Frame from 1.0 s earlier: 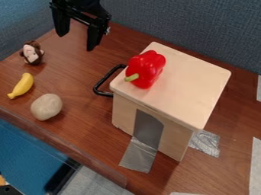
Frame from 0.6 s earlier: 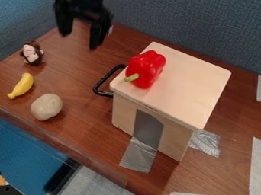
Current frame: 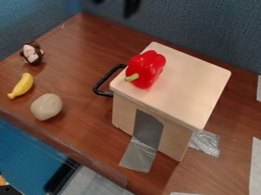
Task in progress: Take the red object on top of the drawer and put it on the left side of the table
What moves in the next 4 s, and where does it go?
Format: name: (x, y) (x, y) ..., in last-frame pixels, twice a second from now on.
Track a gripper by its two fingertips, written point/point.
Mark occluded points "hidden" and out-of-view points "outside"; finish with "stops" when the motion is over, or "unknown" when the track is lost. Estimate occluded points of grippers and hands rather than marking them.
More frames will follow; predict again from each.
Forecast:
red bell pepper: (145, 69) (145, 69) (145, 69) (142, 67) (139, 64) (113, 29) (103, 34) (102, 47) (102, 51)
black robot gripper: (98, 2)/(127, 17) (143, 26)/(172, 42) (142, 46)/(170, 64) (137, 53)/(162, 70) (132, 60)/(153, 75) (107, 27)/(129, 39) (97, 31)/(116, 42) (96, 43)/(115, 53) (94, 38)/(113, 48)

